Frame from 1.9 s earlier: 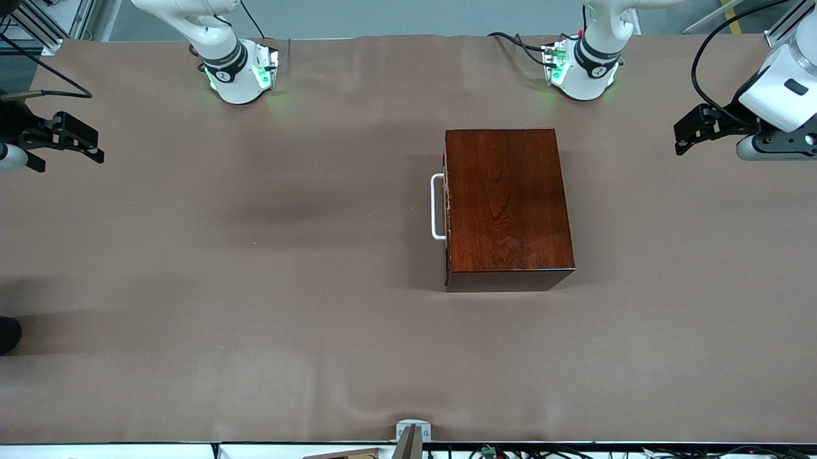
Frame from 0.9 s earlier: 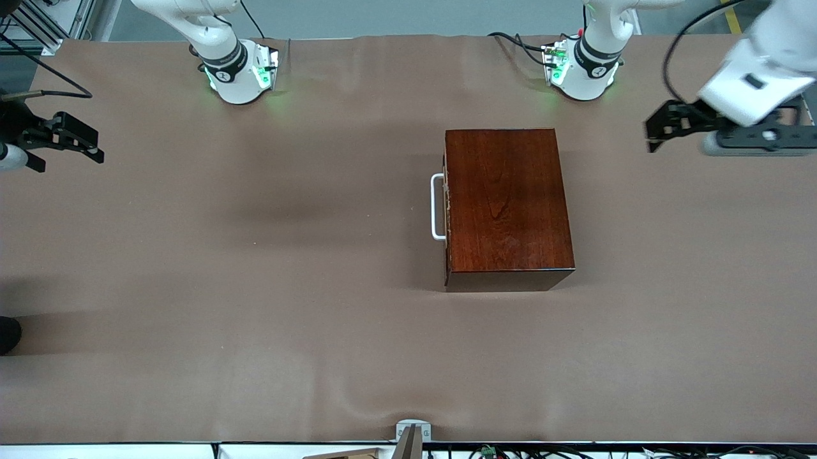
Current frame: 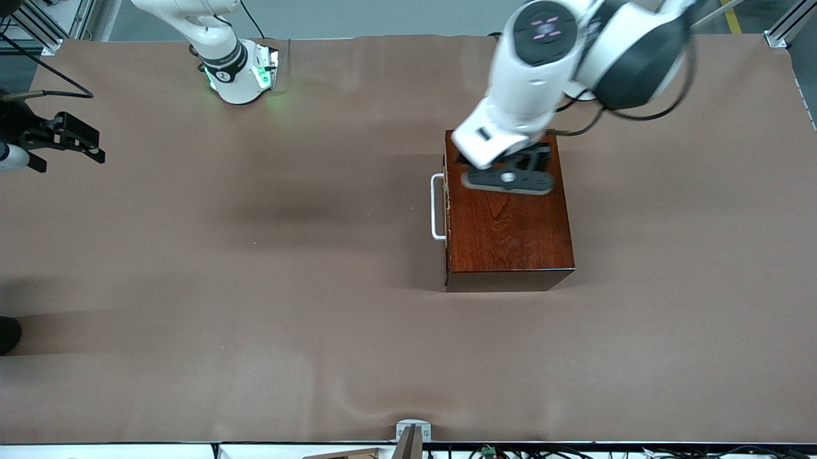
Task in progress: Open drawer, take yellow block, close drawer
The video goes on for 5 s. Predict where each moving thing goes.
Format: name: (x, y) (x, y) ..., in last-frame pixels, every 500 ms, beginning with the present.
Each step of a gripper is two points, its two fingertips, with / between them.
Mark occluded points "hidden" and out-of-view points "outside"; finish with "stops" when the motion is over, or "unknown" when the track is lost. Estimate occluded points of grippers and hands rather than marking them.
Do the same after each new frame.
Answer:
wooden drawer with white handle: (495, 208) (495, 208) (495, 208) (495, 208) (495, 208) (495, 208) (490, 208) (474, 208) (461, 208) (448, 209) (444, 209)
yellow block: hidden hidden hidden hidden hidden hidden hidden (444, 195) (433, 195) (421, 195) (417, 196)
robot's left gripper: (472, 170)/(519, 175) (412, 184)/(455, 186) (383, 191)/(421, 189) (394, 200)/(427, 199) (404, 202)/(437, 199) (406, 206)/(439, 200) (398, 210)/(431, 203) (379, 209)/(413, 203) (364, 210)/(398, 205) (351, 206)/(386, 203) (346, 205)/(382, 202)
robot's right gripper: (48, 167)/(102, 159) (50, 168)/(104, 159) (50, 168)/(104, 160) (48, 169)/(102, 160) (51, 171)/(104, 163) (52, 173)/(105, 165) (52, 173)/(105, 165) (52, 173)/(105, 165) (53, 175)/(106, 166) (57, 182)/(108, 174) (56, 183)/(106, 176)

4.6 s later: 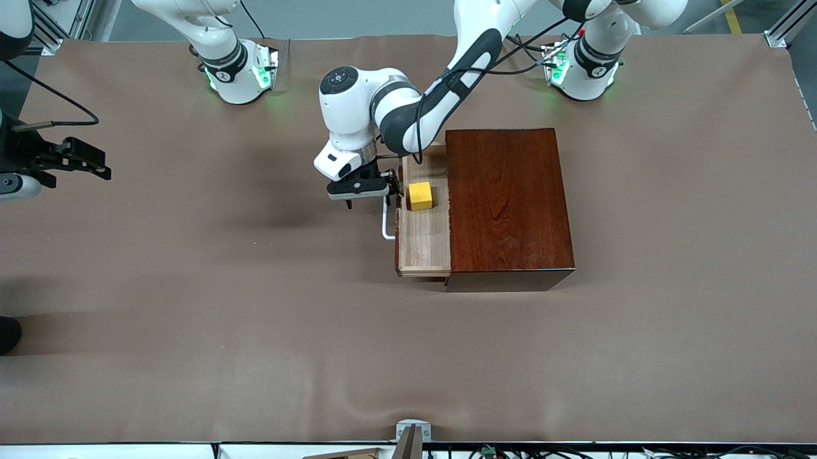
robot's left gripper: (351, 206)/(386, 203) (345, 205)/(381, 202) (341, 205)/(379, 202) (392, 195)/(440, 188) (502, 201)/(557, 190) (579, 190)/(637, 178) (633, 185)/(691, 183) (662, 176)/(719, 174) (649, 178)/(704, 178) (658, 167)/(715, 170) (662, 164)/(720, 166)
robot's right gripper: (57, 182)/(108, 175) (56, 184)/(107, 177) (68, 181)/(116, 181) (98, 176)/(137, 188) (161, 163)/(197, 184) (197, 156)/(230, 183) (255, 153)/(283, 185) (316, 156)/(338, 191) (365, 160)/(379, 196) (387, 162)/(394, 199) (402, 171)/(406, 207)

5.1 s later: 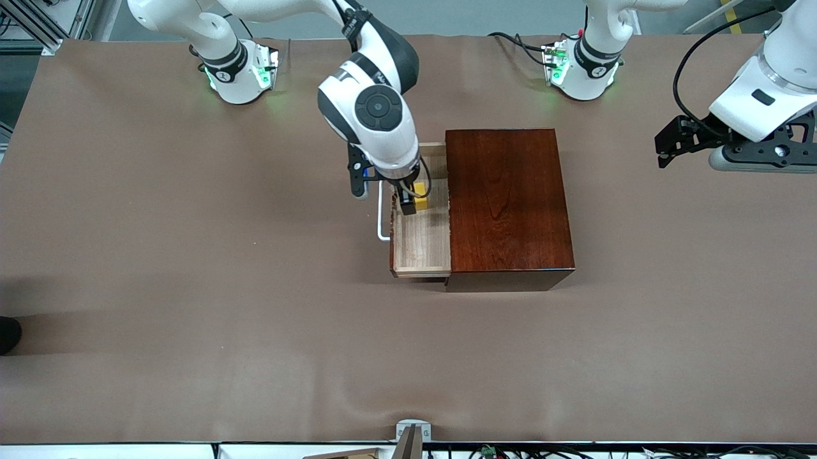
yellow block: (415, 196) (415, 196) (413, 194) (411, 194) (404, 200) (397, 207) (381, 214) (331, 222) (280, 230) (233, 241) (201, 252)
robot's left gripper: (663, 164)/(721, 166) (663, 164)/(721, 166) (666, 165)/(724, 167) (666, 163)/(724, 165) (666, 163)/(724, 164) (666, 163)/(724, 164) (667, 162)/(725, 164) (647, 159)/(704, 162) (558, 153)/(611, 155) (448, 176)/(494, 172) (374, 195)/(414, 184)
robot's right gripper: (405, 170)/(410, 206) (409, 170)/(414, 205) (414, 168)/(420, 202) (416, 180)/(420, 199) (417, 184)/(421, 204) (404, 193)/(406, 214) (388, 198)/(392, 221) (340, 197)/(351, 219) (269, 219)/(284, 239) (221, 231)/(239, 247) (191, 242)/(211, 254)

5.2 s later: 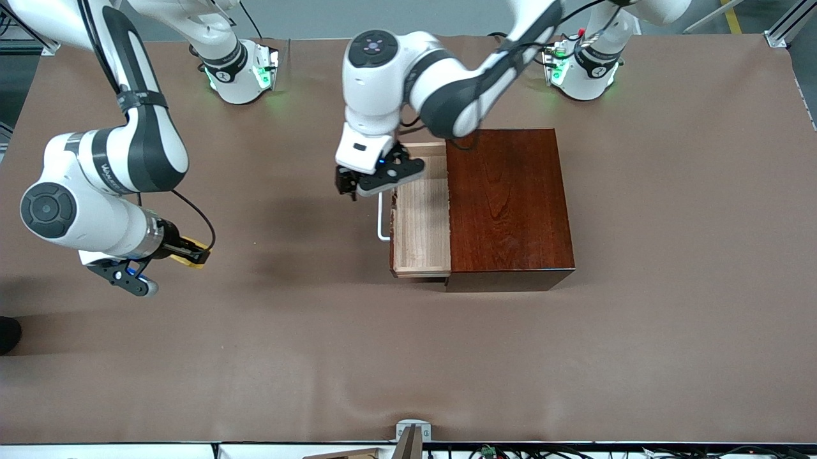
wooden drawer with white handle: (442, 209) (442, 209) (442, 209) (446, 209) (462, 209) (486, 208) (493, 208) stops
yellow block: (190, 254) (167, 255) (171, 251) (181, 250) stops
robot's left gripper: (353, 197)/(390, 184) (325, 208)/(354, 190) (336, 220)/(359, 199) (354, 236)/(375, 211) (374, 238)/(392, 211) (401, 239)/(417, 209) (414, 237)/(429, 206) (386, 235)/(404, 206) (375, 200)/(405, 173) (468, 180)/(508, 153) (604, 185)/(650, 162)
robot's right gripper: (184, 243)/(204, 254) (159, 246)/(180, 252) (163, 246)/(183, 249) (172, 244)/(191, 246) (176, 245)/(194, 247) (168, 245)/(198, 247) (154, 248)/(187, 251) (138, 253)/(173, 255) (114, 251)/(154, 252) (95, 234)/(141, 232) (65, 208)/(116, 205)

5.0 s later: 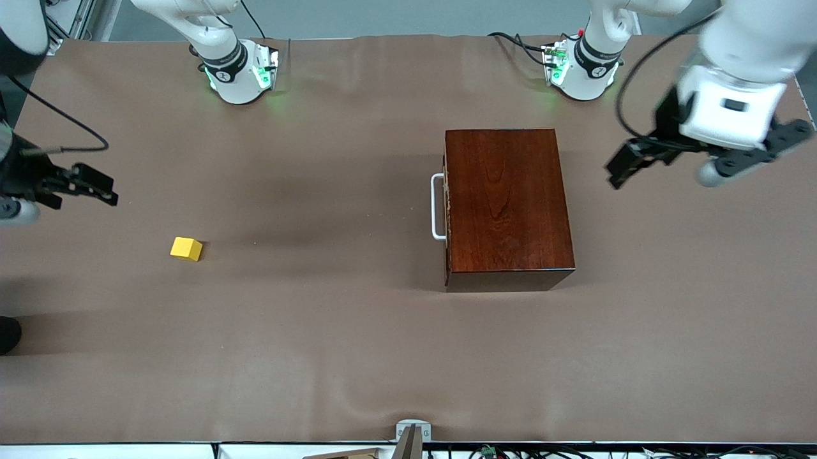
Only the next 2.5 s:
robot's left gripper: (611, 185)/(658, 163) (664, 182)/(716, 167) (680, 168)/(735, 160) (673, 150)/(729, 146) (685, 148)/(744, 144) (694, 148)/(754, 144)
robot's right gripper: (63, 205)/(115, 202) (54, 188)/(109, 183) stops

